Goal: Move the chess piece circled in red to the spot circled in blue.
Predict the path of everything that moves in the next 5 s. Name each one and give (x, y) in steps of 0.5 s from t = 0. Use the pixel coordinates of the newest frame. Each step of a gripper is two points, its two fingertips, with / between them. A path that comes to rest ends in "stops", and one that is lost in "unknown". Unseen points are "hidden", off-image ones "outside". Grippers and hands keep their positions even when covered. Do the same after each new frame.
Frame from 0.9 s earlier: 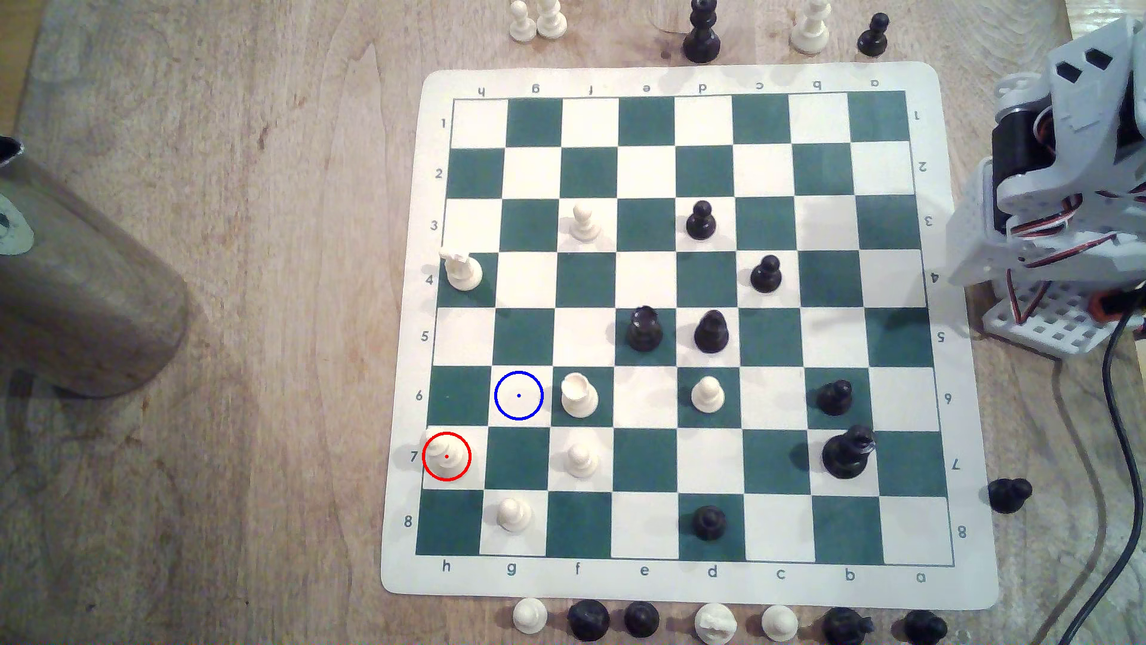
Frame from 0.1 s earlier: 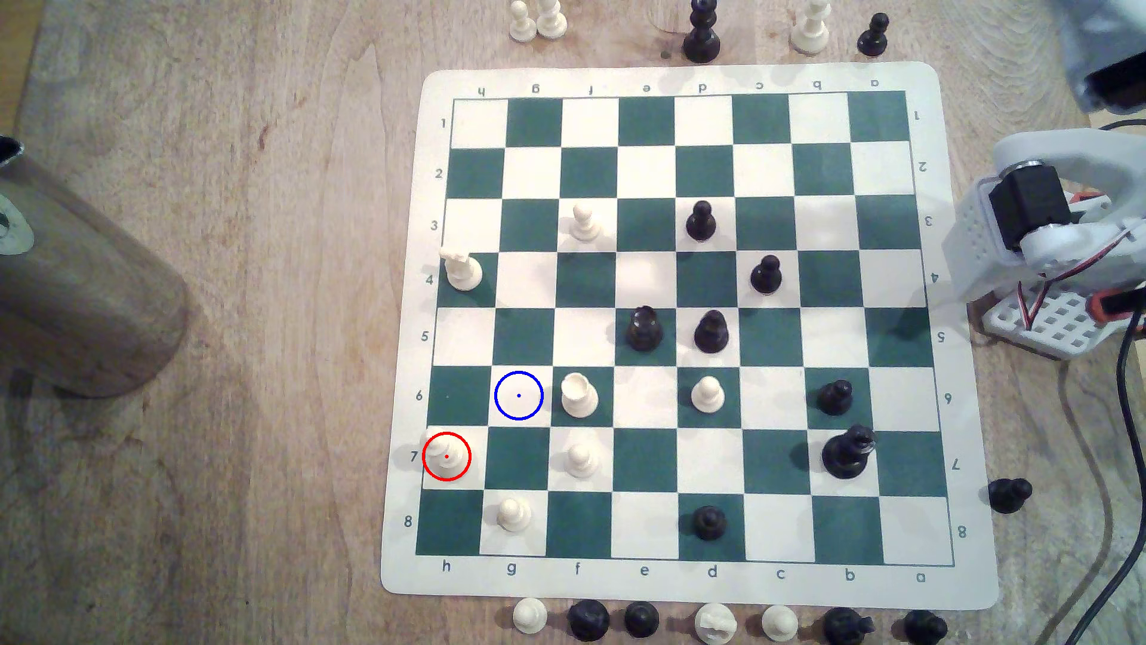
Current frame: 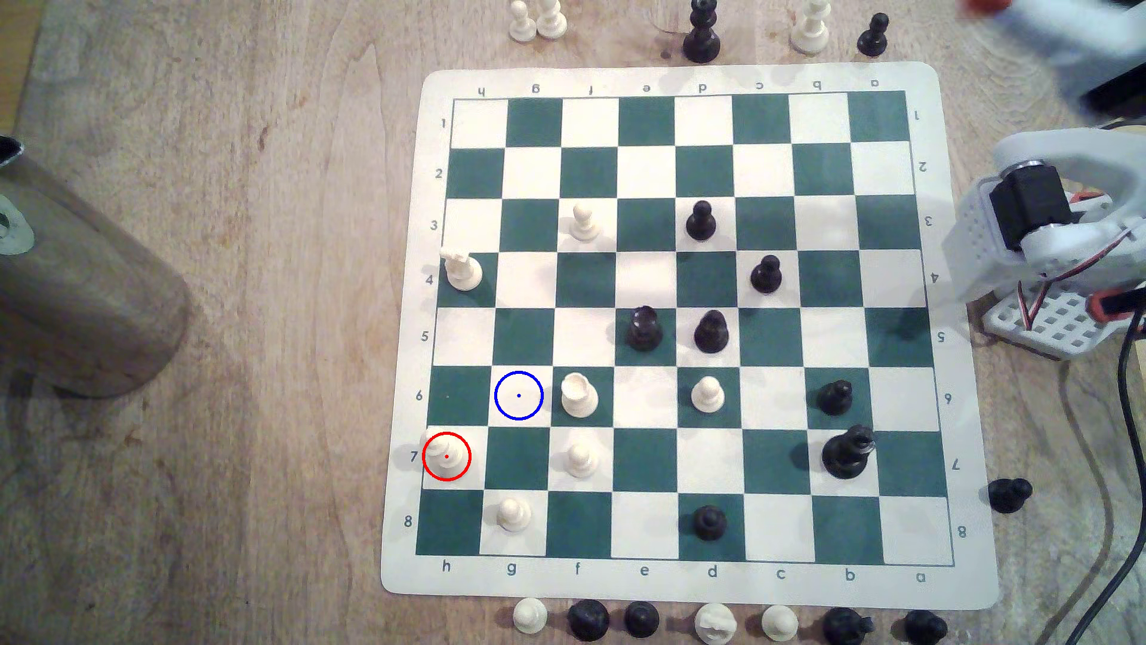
gripper: outside (834, 189)/(843, 210) (694, 288)/(717, 334) (599, 308)/(617, 353) (530, 340)/(543, 383) (477, 354)/(487, 397) (446, 397)/(454, 440) (431, 418)/(440, 460) (433, 423)/(442, 465) (421, 426)/(430, 466) (423, 425)/(426, 441)

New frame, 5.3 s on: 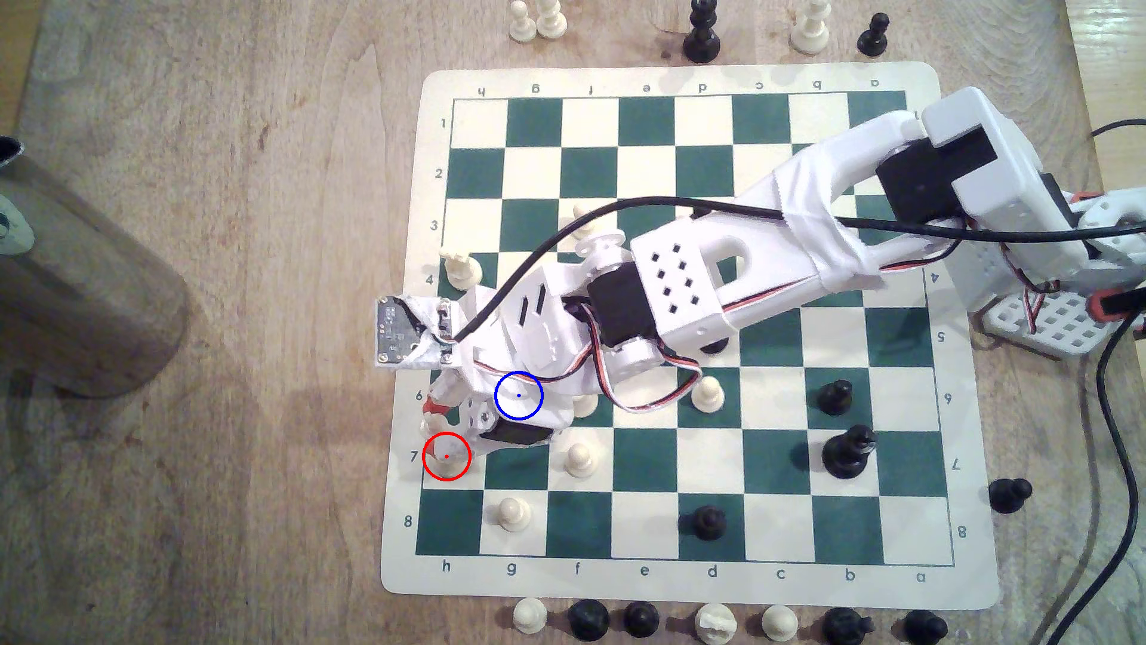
tall white chess piece: (442, 446) (436, 457) (432, 449) (452, 426) (477, 401) (494, 387) (508, 376) (508, 378) (510, 381) (512, 383) (516, 389)
gripper: (423, 425)/(426, 441) (421, 443)/(425, 459) (413, 433)/(416, 449) (427, 416)/(431, 432) (456, 379)/(459, 395) (478, 363)/(480, 379) (483, 352)/(485, 367) (483, 355)/(485, 370) (483, 358)/(486, 374) (483, 362)/(486, 377) (490, 362)/(496, 401)

